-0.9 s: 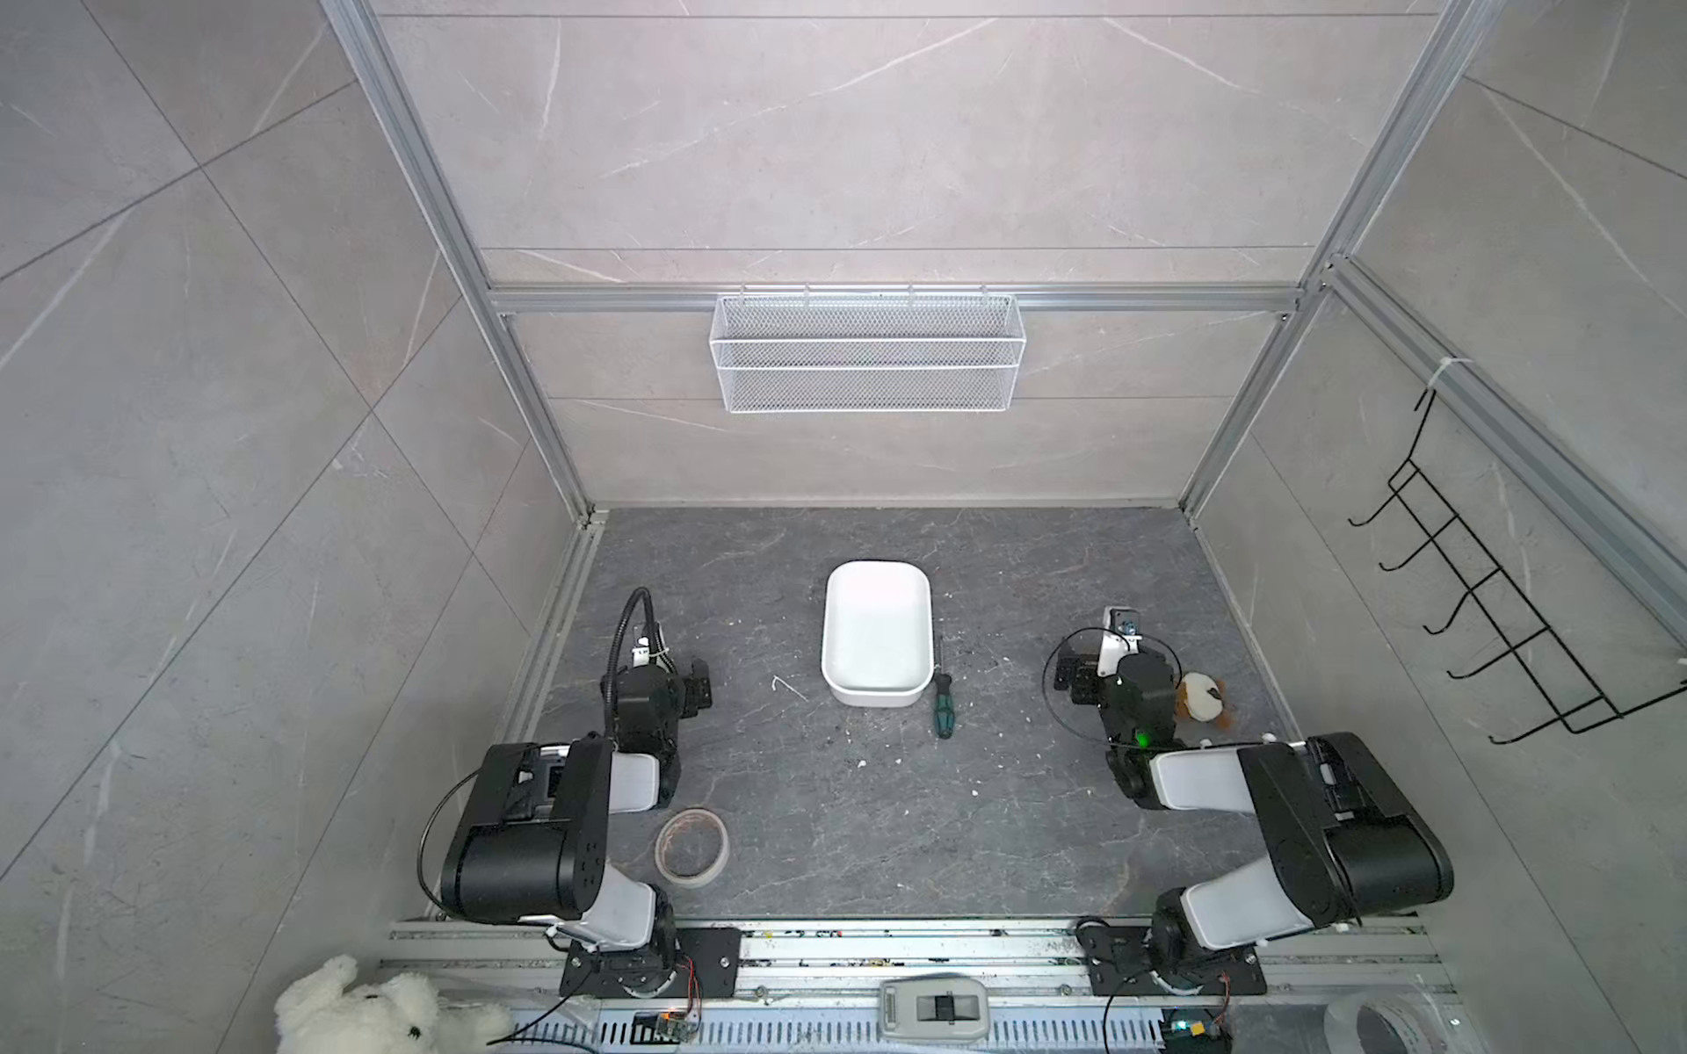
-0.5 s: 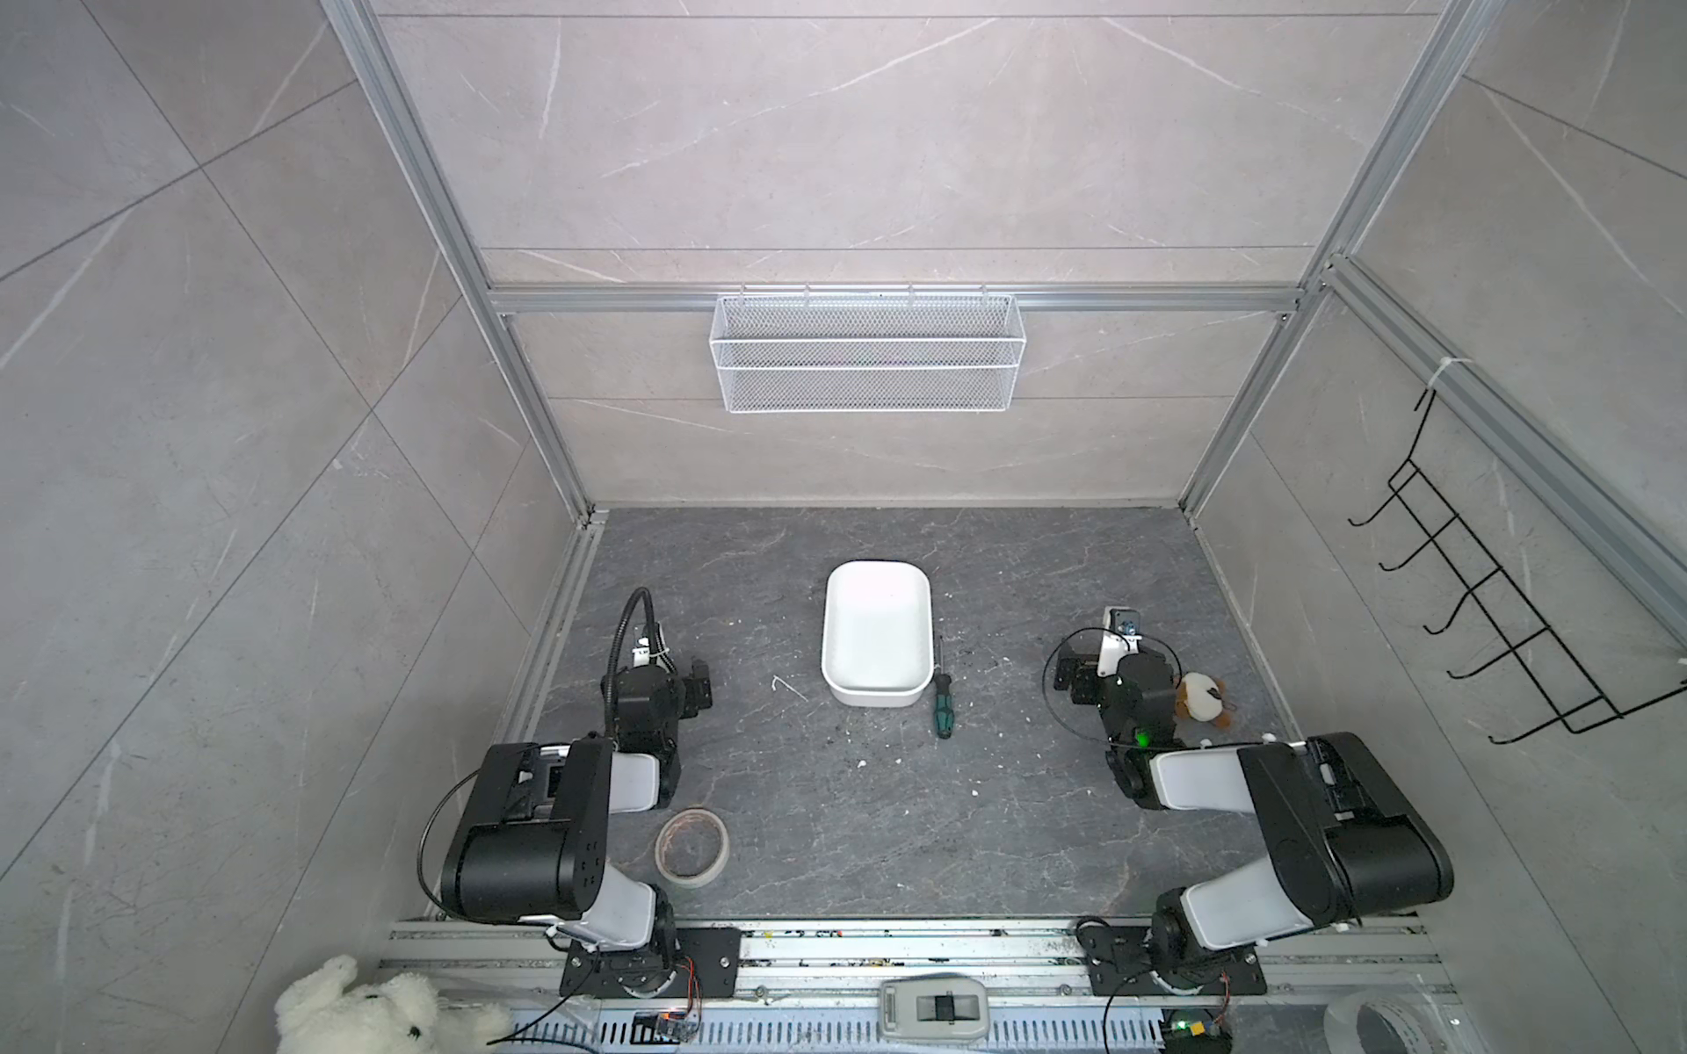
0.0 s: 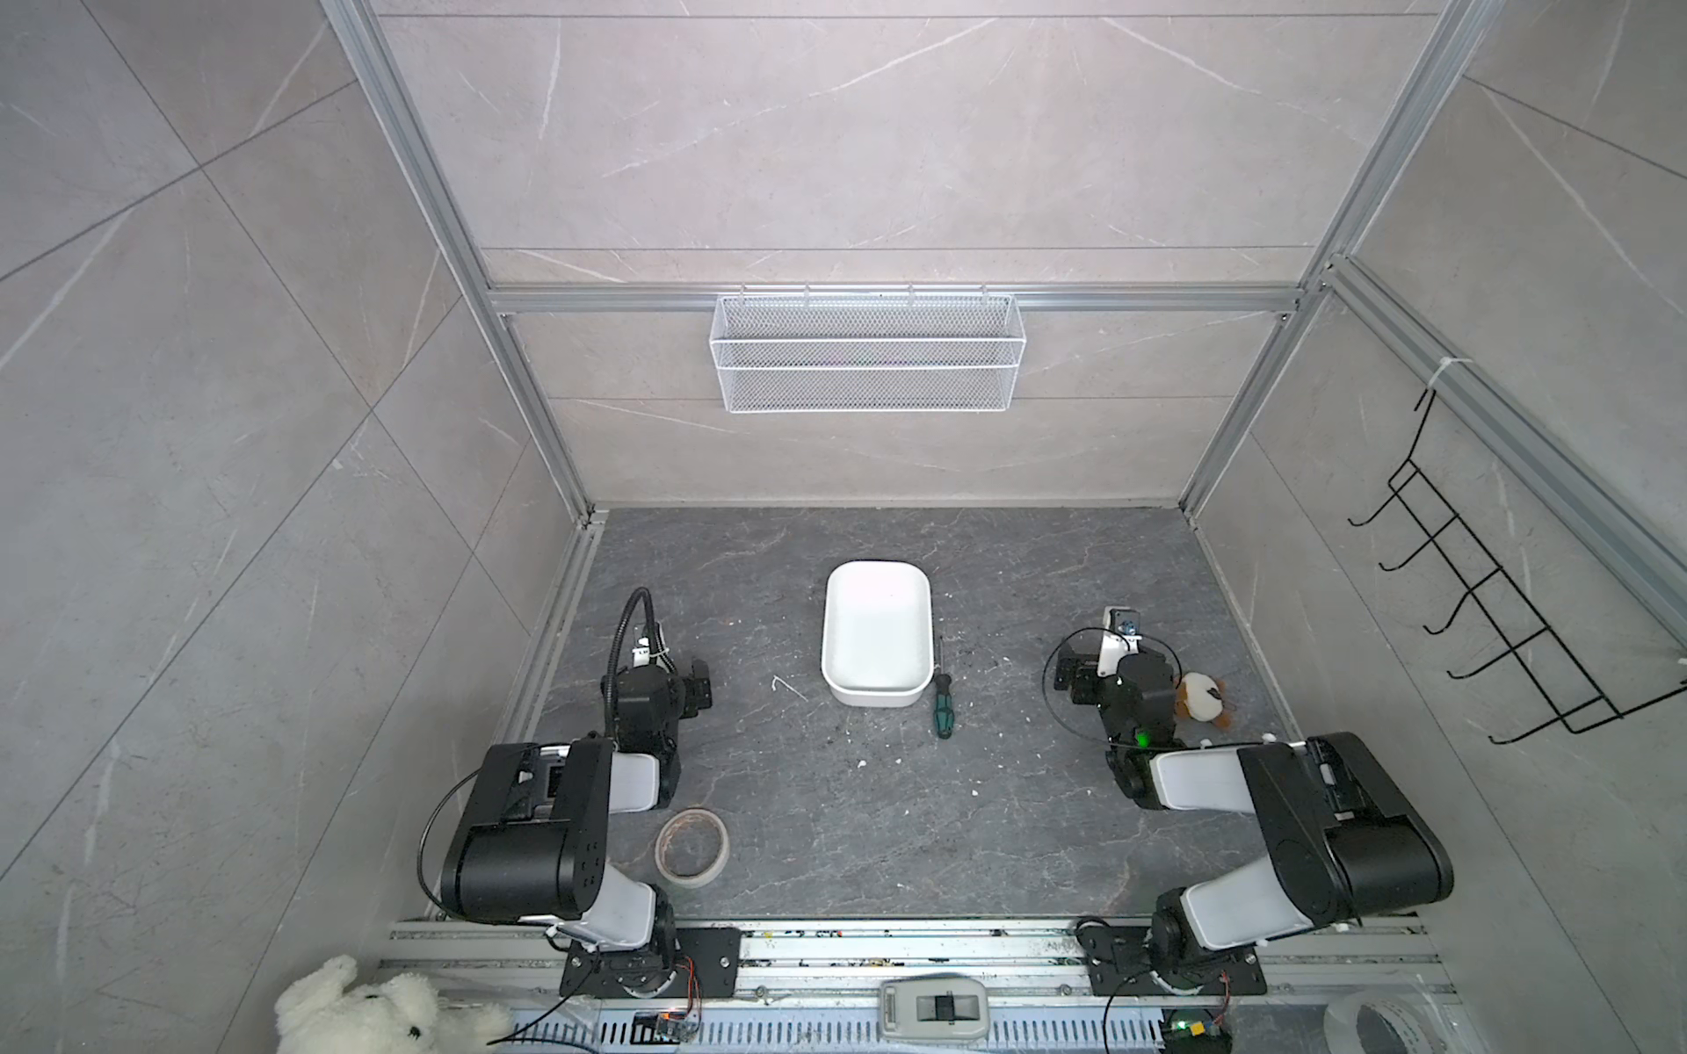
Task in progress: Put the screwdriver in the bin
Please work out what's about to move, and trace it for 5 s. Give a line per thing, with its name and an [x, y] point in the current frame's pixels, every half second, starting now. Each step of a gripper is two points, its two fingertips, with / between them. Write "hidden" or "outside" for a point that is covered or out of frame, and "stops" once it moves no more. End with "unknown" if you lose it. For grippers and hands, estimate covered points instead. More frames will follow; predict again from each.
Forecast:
left gripper: [617, 667]/[701, 664] [617, 667]/[701, 664] [617, 667]/[701, 664] [619, 609]/[696, 611] [625, 638]/[691, 656] [664, 672]/[720, 682] [670, 690]/[720, 704] stops
right gripper: [1065, 651]/[1149, 653] [1065, 651]/[1149, 653] [1062, 656]/[1147, 659] [1104, 556]/[1178, 553] [1104, 617]/[1157, 596] [1078, 622]/[1131, 606] [975, 698]/[1023, 690] [941, 706]/[985, 700] [931, 712]/[964, 707] [935, 714]/[958, 709] [946, 714]/[967, 709]

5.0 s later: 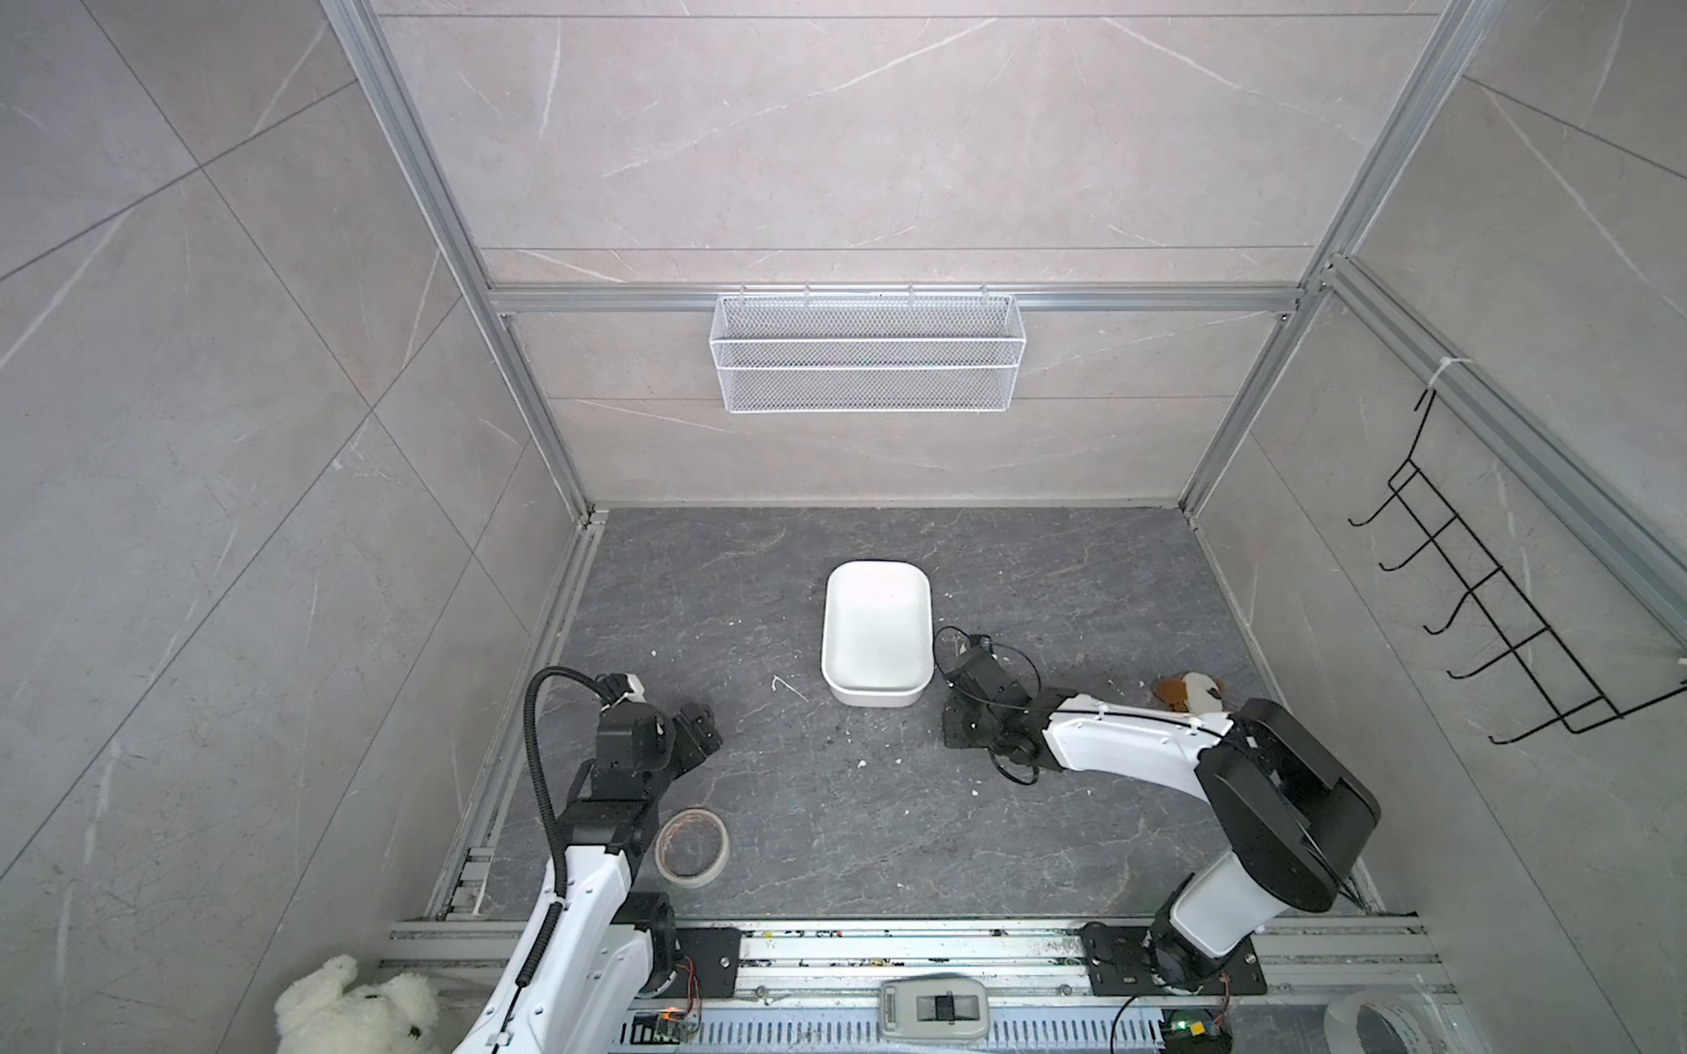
right gripper: [946, 714]/[967, 709] [955, 688]/[976, 682] [888, 651]/[909, 646] [864, 656]/[885, 651] [847, 660]/[871, 655] [840, 657]/[879, 653] [867, 636]/[921, 632] [967, 642]/[1051, 627] [1032, 657]/[1122, 651] [1062, 657]/[1148, 658] [1063, 656]/[1150, 659]

